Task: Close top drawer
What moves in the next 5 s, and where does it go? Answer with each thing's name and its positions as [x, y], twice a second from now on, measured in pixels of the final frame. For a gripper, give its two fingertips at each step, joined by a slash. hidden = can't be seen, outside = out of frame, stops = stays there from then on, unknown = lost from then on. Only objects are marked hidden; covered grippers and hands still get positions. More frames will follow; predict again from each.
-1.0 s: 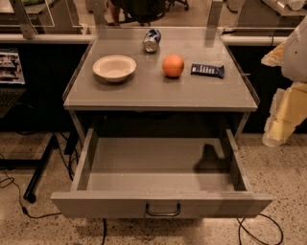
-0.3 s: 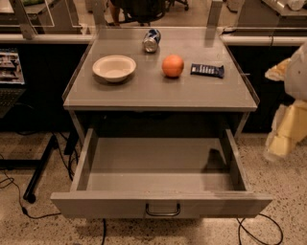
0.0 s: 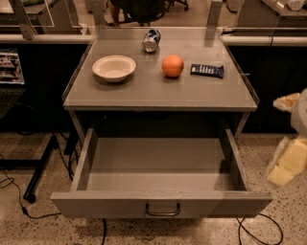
gray drawer with black handle: [161, 172] [161, 172] [161, 172] [161, 172] [161, 172] [161, 172] [161, 169] [161, 164] [161, 159] [161, 152] [160, 145]
robot gripper: [271, 184]/[275, 103] [258, 219]/[285, 148] [252, 232]/[281, 174] [249, 229]/[271, 190] [254, 212]/[260, 203] [253, 210]/[256, 204] [252, 206]/[253, 202] [249, 202]/[251, 197] [247, 197]/[248, 193] [241, 187]/[242, 183] [235, 177]/[237, 173]

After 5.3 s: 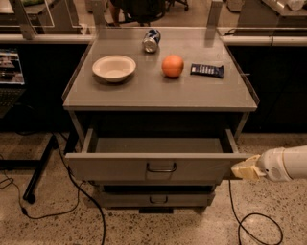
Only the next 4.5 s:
gray drawer with black handle: [160, 141] [160, 130] [160, 127] [159, 126] [159, 122] stops
robot gripper: [232, 170]/[233, 167] [229, 160]/[231, 156] [229, 154]/[231, 151] [230, 149]/[231, 146] [230, 146]/[231, 143] [230, 138]/[232, 135] [233, 138]/[234, 134] [238, 142]/[239, 139] [244, 153]/[245, 149] [243, 155]/[244, 151]

